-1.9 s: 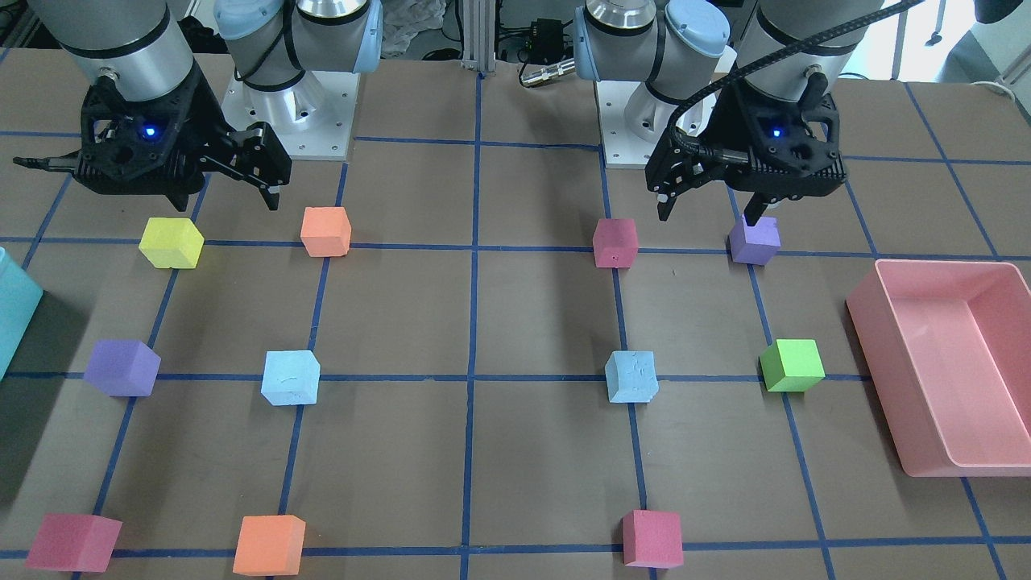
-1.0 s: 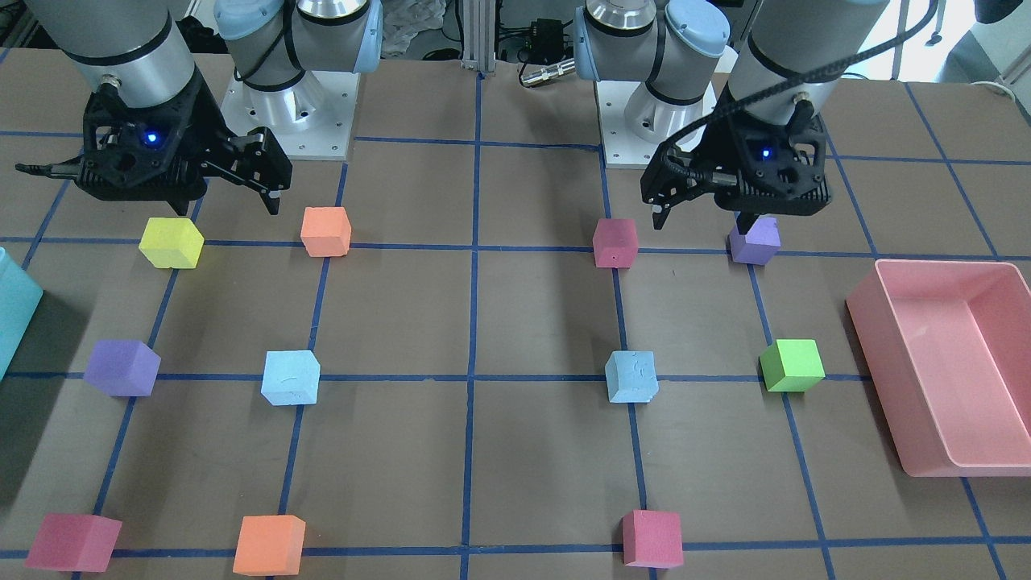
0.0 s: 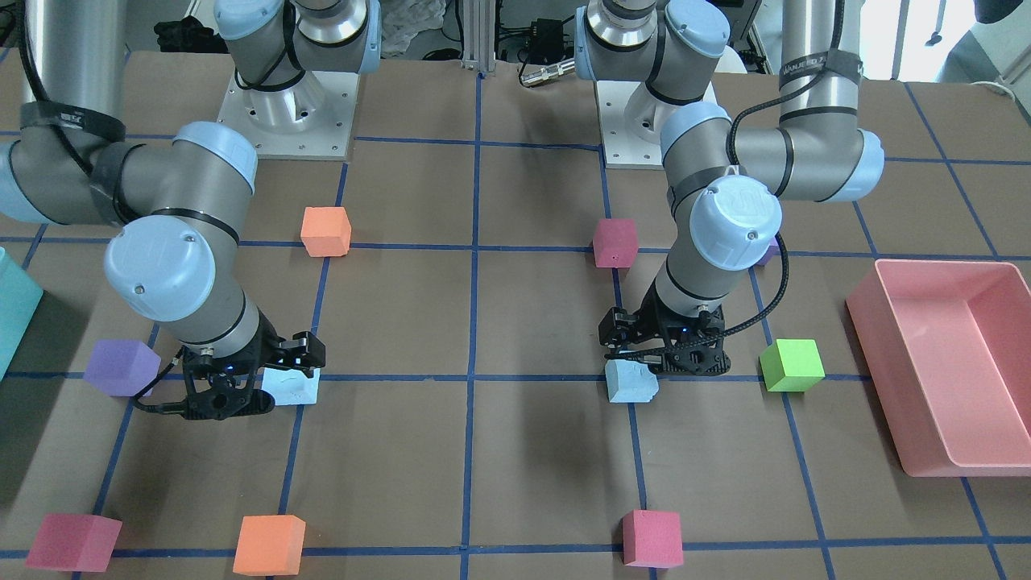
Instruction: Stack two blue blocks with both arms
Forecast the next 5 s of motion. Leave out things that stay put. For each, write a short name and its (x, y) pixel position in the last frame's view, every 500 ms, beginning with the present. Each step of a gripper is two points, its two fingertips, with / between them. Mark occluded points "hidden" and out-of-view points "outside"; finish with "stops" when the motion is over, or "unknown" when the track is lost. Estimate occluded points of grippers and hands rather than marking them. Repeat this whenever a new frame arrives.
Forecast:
light blue block: (290, 377) (290, 377) (292, 377) (314, 374) (410, 348) (447, 341) (459, 340) (470, 338) stops
light blue block: (631, 377) (631, 377) (631, 377) (631, 377) (634, 379) (638, 382) (642, 378) (644, 372) (624, 360) (599, 348) (562, 336)
robot's left gripper: (674, 351)/(615, 351) (665, 373)/(608, 373) (659, 378)/(606, 377) (649, 381)/(615, 380) (651, 382)/(617, 381) (657, 388)/(622, 387) (662, 380)/(626, 378) (665, 373)/(627, 372) (647, 363)/(608, 361) (634, 350)/(595, 347) (588, 337)/(549, 335)
robot's right gripper: (308, 370)/(241, 376) (317, 373)/(255, 379) (316, 372)/(270, 376) (331, 368)/(293, 368) (430, 339)/(394, 337) (470, 334)/(436, 334) (480, 333)/(446, 334) (487, 336)/(454, 337) (495, 335)/(446, 337) (493, 340)/(436, 342) (413, 338)/(347, 335)

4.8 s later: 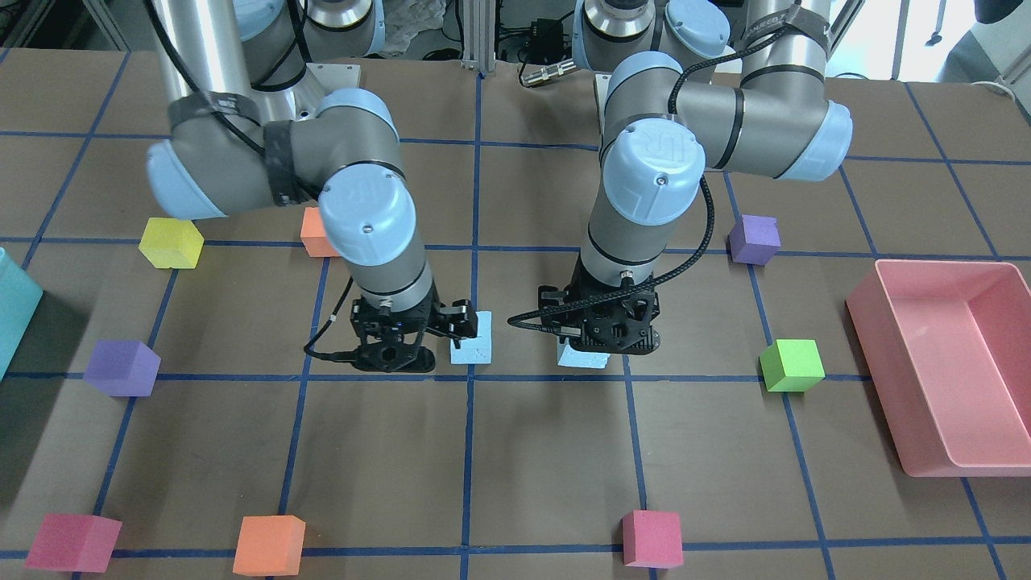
light blue block: (583, 340) (528, 330) (477, 321) stops
robot's left gripper: (604, 341)/(565, 339) (552, 326)/(514, 325) (497, 322)/(461, 320) (483, 328)/(447, 326) (484, 327)/(449, 326) (488, 324)/(452, 323) (489, 322)/(450, 322) (506, 314)/(443, 312) (640, 294)/(566, 280) (731, 244)/(652, 232) (739, 236)/(659, 227)
robot's right gripper: (456, 341)/(394, 340) (352, 323)/(282, 317) (280, 263)/(203, 248) (284, 226)/(207, 215) (285, 218)/(207, 208) (285, 217)/(207, 209) (284, 214)/(205, 206) (280, 212)/(200, 204) stops

